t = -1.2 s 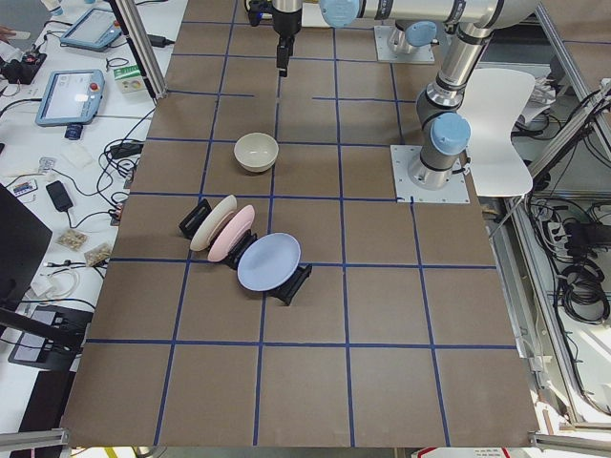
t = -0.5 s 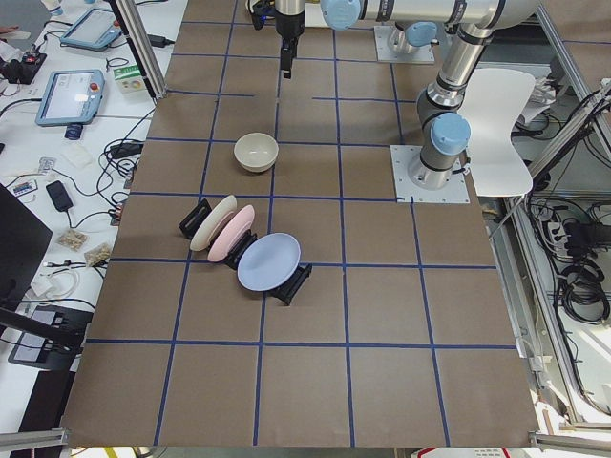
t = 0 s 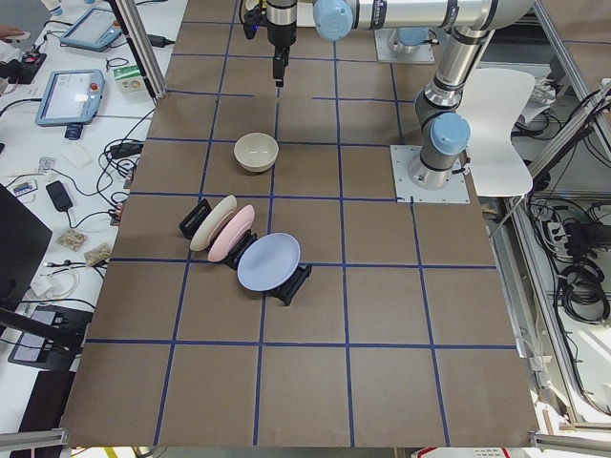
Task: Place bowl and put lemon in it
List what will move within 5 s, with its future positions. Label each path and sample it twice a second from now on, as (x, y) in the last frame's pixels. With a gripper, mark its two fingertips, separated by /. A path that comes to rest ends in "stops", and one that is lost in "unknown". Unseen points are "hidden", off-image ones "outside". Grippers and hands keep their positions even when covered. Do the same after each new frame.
cream bowl: (256, 153) (256, 153) (254, 152) (250, 150) (245, 148) (244, 131) (247, 91) (266, 77) (271, 84) stops
left black gripper: (279, 88)/(278, 82) (261, 132)/(261, 125) (248, 160)/(249, 153) (244, 162)/(245, 157) (240, 165)/(241, 160) (241, 150)/(242, 146) (250, 108)/(250, 104) (269, 94)/(269, 90) (273, 100)/(273, 96) (270, 102)/(270, 96) (266, 102)/(266, 95)

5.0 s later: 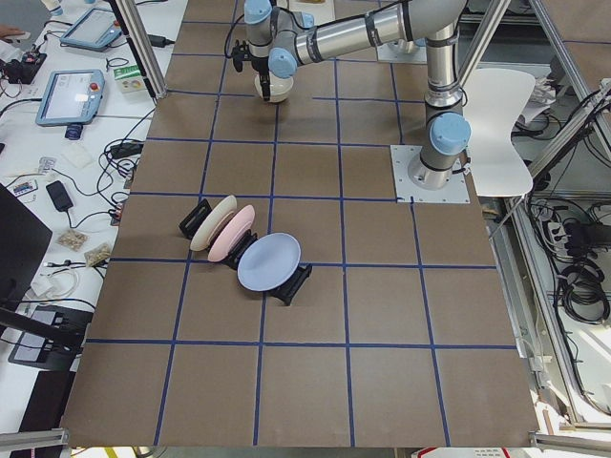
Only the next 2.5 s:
left black gripper: (266, 102)/(265, 95) (269, 99)/(268, 92) (272, 96)/(271, 89) (276, 94)/(275, 87) (281, 92)/(280, 86) (285, 91)/(284, 84)

